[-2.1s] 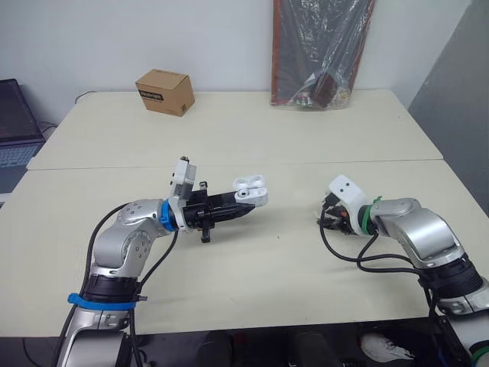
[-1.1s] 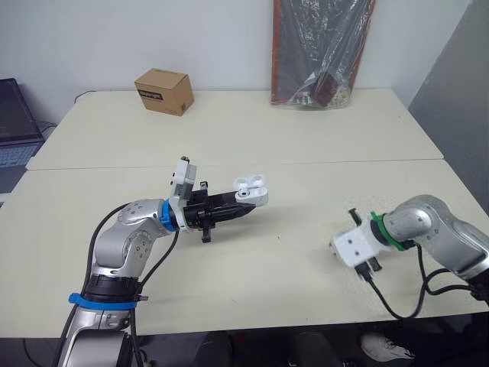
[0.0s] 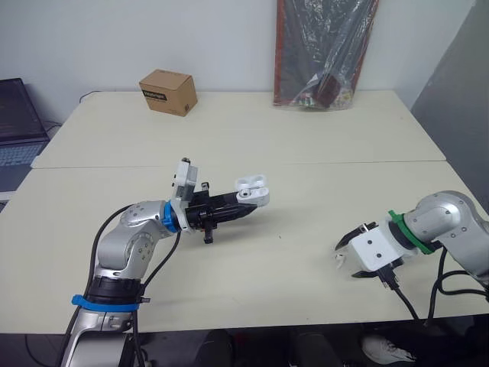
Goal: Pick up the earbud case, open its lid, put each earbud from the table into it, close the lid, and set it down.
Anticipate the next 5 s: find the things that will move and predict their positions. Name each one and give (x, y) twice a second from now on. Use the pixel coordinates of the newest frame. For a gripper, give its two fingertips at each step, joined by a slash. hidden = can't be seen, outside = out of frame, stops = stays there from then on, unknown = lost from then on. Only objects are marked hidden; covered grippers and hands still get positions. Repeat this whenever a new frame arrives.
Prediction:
right gripper: (351, 276)/(335, 249) (337, 245)/(348, 222) (323, 256)/(342, 244) (328, 261)/(346, 249) (331, 263)/(347, 253) (330, 262)/(343, 254) (328, 260)/(342, 253) (327, 258)/(341, 253) (331, 259)/(340, 255) (333, 262)/(338, 257) (308, 210)/(315, 205)

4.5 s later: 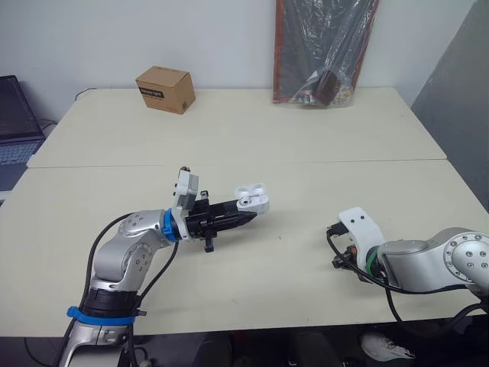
white earbud case: (252, 200) (249, 192) (251, 183) (259, 174) (259, 173) (259, 173) (257, 172) (255, 179) (255, 192) (255, 194) (254, 184)
white earbud: hidden hidden (289, 167) (272, 156) (267, 159) (265, 163) (263, 168) (260, 177) (262, 189) hidden hidden
white earbud: (244, 201) (242, 194) (245, 185) (253, 175) (253, 174) (252, 175) (250, 174) (248, 180) (248, 190) hidden hidden
left gripper: (258, 213)/(254, 201) (255, 206)/(250, 194) (257, 196)/(253, 185) (265, 186)/(260, 176) (266, 184)/(261, 174) (265, 185)/(260, 176) (264, 185)/(259, 175) (259, 193)/(255, 182) (258, 205)/(256, 193) (258, 204)/(256, 193) (257, 192)/(254, 183)
right gripper: (333, 262)/(338, 257) (308, 210)/(315, 205) (284, 170)/(291, 165) (266, 159)/(274, 153) (261, 161)/(269, 155) (259, 166)/(267, 158) (255, 169)/(270, 155) (260, 168)/(268, 159) (266, 177)/(269, 174) (254, 174)/(256, 171) (273, 174)/(275, 171)

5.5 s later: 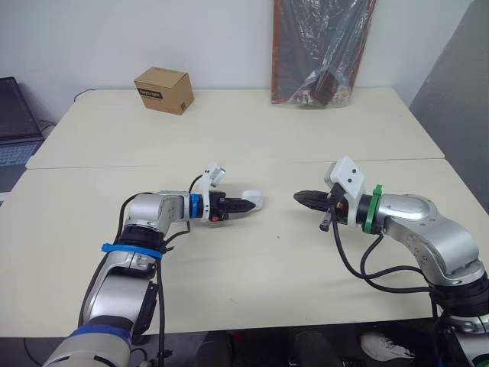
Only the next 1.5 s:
left gripper: (256, 206)/(254, 199) (258, 210)/(255, 202) (235, 219)/(226, 209) (211, 229)/(196, 217)
right gripper: (293, 196)/(296, 193) (291, 199)/(293, 196) (291, 217)/(293, 214) (291, 234)/(293, 232)

